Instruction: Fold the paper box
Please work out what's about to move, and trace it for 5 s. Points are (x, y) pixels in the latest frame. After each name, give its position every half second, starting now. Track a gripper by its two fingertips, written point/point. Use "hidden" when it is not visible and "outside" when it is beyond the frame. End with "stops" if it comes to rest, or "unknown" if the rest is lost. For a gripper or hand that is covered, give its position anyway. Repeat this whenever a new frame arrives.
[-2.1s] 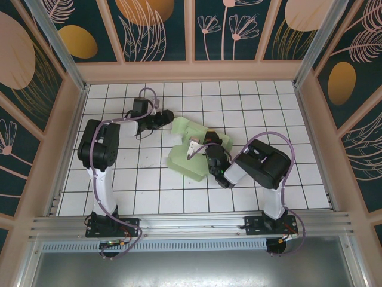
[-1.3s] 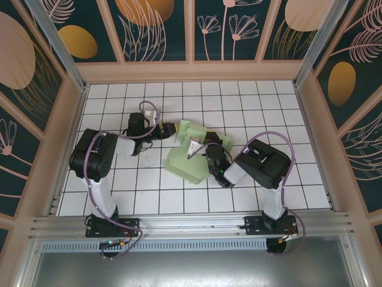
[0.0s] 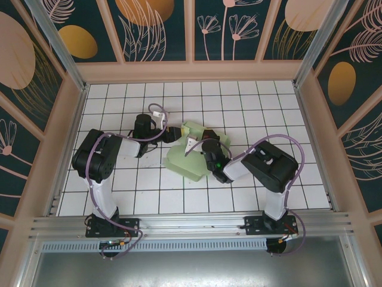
light green paper box: (196, 150) (194, 150) (193, 150) (193, 148) (196, 142) (196, 141) (196, 141) (196, 141) (195, 141) stops
robot's right gripper: (207, 130)/(207, 130) (205, 129)/(205, 129) (204, 129)/(204, 129) (203, 127)/(203, 127) (204, 122)/(204, 122) (203, 122)/(203, 122) (203, 123)/(203, 123) (202, 124)/(202, 124) (202, 124)/(202, 124) (201, 123)/(201, 123) (197, 129)/(200, 123)

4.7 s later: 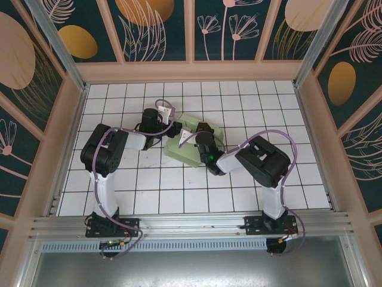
light green paper box: (193, 141) (191, 141) (189, 141) (190, 144) (192, 147) (194, 149) (192, 149) (191, 149) (193, 150) stops
robot's left gripper: (180, 125)/(183, 125) (179, 125)/(182, 125) (179, 125)/(182, 126) (182, 128)/(184, 129) (186, 133)/(186, 133) (186, 134)/(186, 134) (185, 134)/(187, 135) (186, 135)/(187, 136) (185, 132)/(189, 134) (188, 130)/(191, 131) (190, 131)/(191, 131)
robot's right gripper: (201, 123)/(201, 123) (195, 132)/(200, 123) (193, 121)/(204, 111) (199, 102)/(210, 98) (191, 113)/(199, 113) (187, 122)/(195, 122) (187, 123)/(193, 123) stops

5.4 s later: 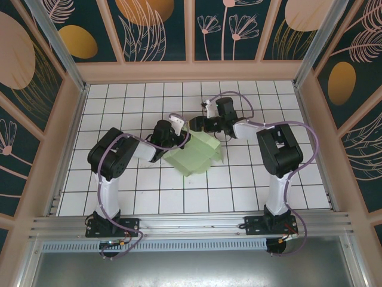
light green paper box: (194, 150) (196, 149) (197, 147) (198, 144) (202, 123) (202, 120) (202, 121) (201, 123) (200, 122) (194, 120) (188, 120)
robot's left gripper: (190, 132)/(190, 133) (194, 130)/(194, 130) (196, 128)/(197, 128) (196, 124)/(196, 124) (192, 109)/(192, 109) (193, 109)/(193, 109) (193, 108)/(193, 108) (187, 108)/(188, 108) (185, 108)/(186, 108) (178, 107)/(178, 107) (165, 107)/(166, 107)
robot's right gripper: (189, 126)/(196, 126) (207, 120)/(212, 121) (199, 125)/(201, 125) (203, 120)/(208, 122) (231, 120)/(237, 123) (220, 117)/(224, 117) (214, 112)/(216, 113) (215, 116)/(216, 116) (214, 115)/(218, 117) (214, 105)/(223, 106) (190, 94)/(201, 94)

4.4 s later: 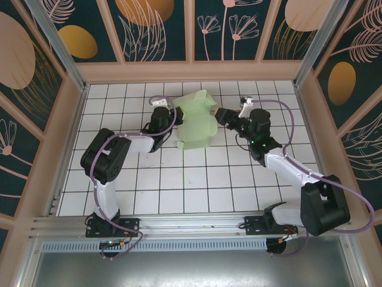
light green paper box: (195, 120) (189, 120) (184, 120) (184, 120) (184, 121) (184, 121) (184, 120) (185, 121) (190, 122) (195, 127) (197, 129)
robot's left gripper: (179, 109)/(179, 109) (168, 107)/(168, 107) (162, 108)/(163, 108) (162, 108)/(163, 108) (162, 109)/(163, 109) (162, 109)/(162, 109) (162, 109)/(162, 109) (163, 108)/(164, 108) (170, 109)/(170, 109) (180, 110)/(181, 110) (186, 112)/(187, 112)
robot's right gripper: (217, 109)/(225, 110) (193, 95)/(204, 95) (188, 96)/(195, 97) (189, 98)/(193, 98) (188, 97)/(193, 98) (188, 98)/(189, 98) (188, 98)/(188, 98) (189, 102)/(200, 103) (222, 100)/(233, 101) (225, 103)/(234, 102) (223, 115)/(228, 114)

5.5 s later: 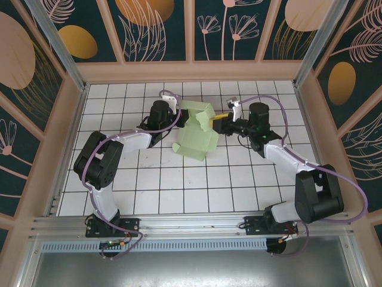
light green paper box: (196, 129) (196, 127) (197, 126) (198, 126) (199, 124) stops
robot's right gripper: (210, 121)/(215, 118) (208, 119)/(214, 116) (208, 118)/(214, 115) (210, 116)/(215, 113) (212, 112)/(216, 111) (214, 110)/(216, 109) (217, 108)/(217, 108) (216, 109)/(218, 109) (218, 107)/(218, 107) (219, 105)/(222, 105) (205, 106)/(223, 102)

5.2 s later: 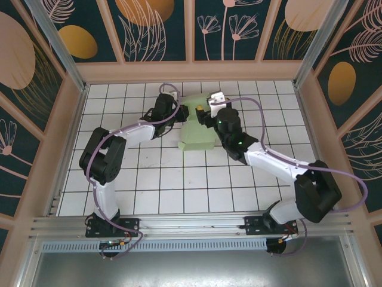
light green paper box: (200, 121) (197, 120) (193, 121) (192, 122) (193, 123) (192, 122) (192, 122) (192, 122) (192, 121) (189, 127) (182, 135)
robot's left gripper: (186, 110)/(187, 110) (179, 109)/(180, 109) (172, 114)/(173, 114) (171, 115)/(172, 115) (172, 115)/(172, 115) (172, 116)/(172, 116) (171, 116)/(172, 116) (171, 115)/(172, 115) (173, 113)/(174, 113) (175, 108)/(176, 108) (162, 128)/(163, 129)
robot's right gripper: (202, 105)/(220, 100) (212, 102)/(227, 98) (207, 103)/(220, 98) (195, 101)/(206, 96) (200, 96)/(202, 95) (199, 95)/(199, 95) (198, 95)/(199, 95) (192, 104)/(209, 97) (216, 107)/(230, 106) (218, 113)/(230, 113) (219, 114)/(231, 113)

